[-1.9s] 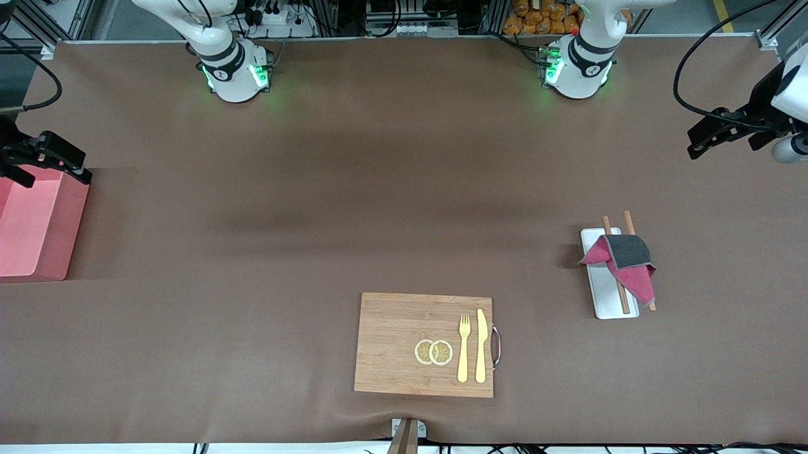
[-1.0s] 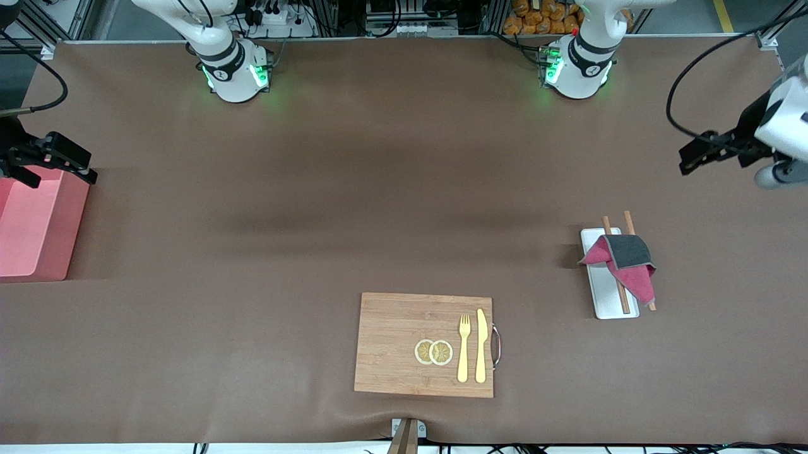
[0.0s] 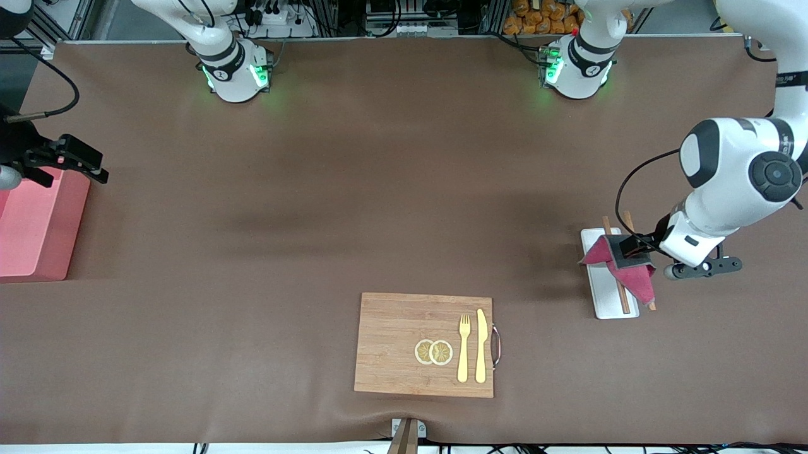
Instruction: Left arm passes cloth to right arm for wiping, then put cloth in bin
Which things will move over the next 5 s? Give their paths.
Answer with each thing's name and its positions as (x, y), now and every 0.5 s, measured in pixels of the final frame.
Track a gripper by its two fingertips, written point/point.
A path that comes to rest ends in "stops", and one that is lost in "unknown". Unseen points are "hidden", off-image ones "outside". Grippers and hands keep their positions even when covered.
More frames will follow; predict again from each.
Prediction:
pink and grey cloth: (624, 261) (624, 261) (624, 261) (624, 261) (623, 266) (612, 254) (548, 236) (459, 206) (374, 190) (311, 179) (298, 188)
robot's left gripper: (627, 255)/(665, 250) (625, 258)/(654, 254) (626, 260)/(650, 256) (633, 260)/(646, 258) (643, 264)/(644, 264) (631, 251)/(631, 251) (561, 227)/(562, 227) (472, 193)/(473, 193) (377, 175)/(378, 175) (313, 165)/(314, 165) (286, 170)/(287, 170)
robot's right gripper: (54, 183)/(105, 179) (56, 183)/(107, 180) (58, 185)/(108, 181) (60, 187)/(109, 183) (59, 188)/(109, 185) (74, 171)/(119, 178) (124, 146)/(165, 163) (161, 134)/(195, 158) (204, 140)/(228, 172) (249, 161)/(270, 197) (283, 167)/(302, 200)

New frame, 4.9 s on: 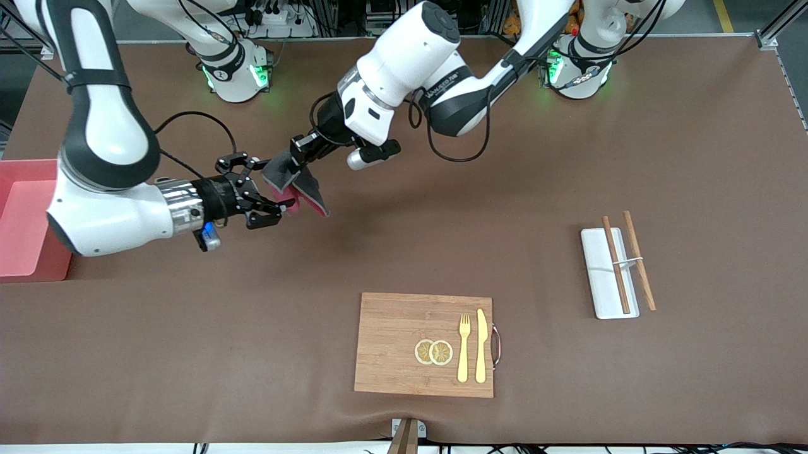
pink and grey cloth: (295, 187) (305, 193) (289, 208) (289, 243) (249, 266) (166, 279) (104, 286) (164, 289) (256, 272) (293, 256) (210, 252)
robot's left gripper: (290, 170)/(290, 169) (284, 171)/(284, 171) (283, 174)/(304, 166) (363, 179)/(394, 160) (488, 184)/(526, 164) (613, 195)/(657, 180) (676, 182)/(725, 172) (710, 148)/(764, 142) (709, 140)/(764, 135) stops
robot's right gripper: (274, 164)/(295, 199) (301, 178)/(307, 187) (289, 197)/(290, 198) (286, 243)/(287, 244) (259, 267)/(260, 267) (147, 279)/(148, 278) (77, 295)/(79, 295) (155, 293)/(157, 293) (243, 278)/(244, 278) (311, 244)/(313, 245) (197, 268)/(199, 268)

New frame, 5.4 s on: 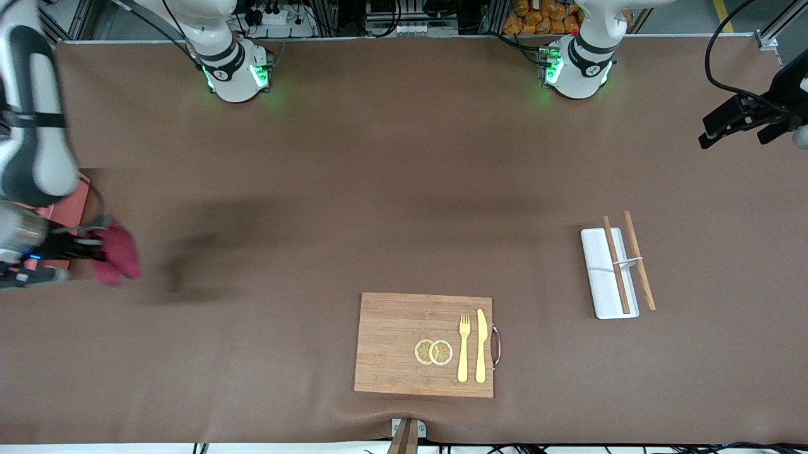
pink and grey cloth: (114, 251) (12, 229) (22, 227) (30, 234) stops
robot's right gripper: (101, 257)/(103, 257) outside (8, 232)/(12, 231) outside/(17, 235) outside/(6, 242) (13, 273)/(53, 257) (49, 282)/(90, 268) (81, 274)/(123, 264) (28, 226)/(75, 223) (14, 197)/(63, 196) (22, 207)/(70, 204)

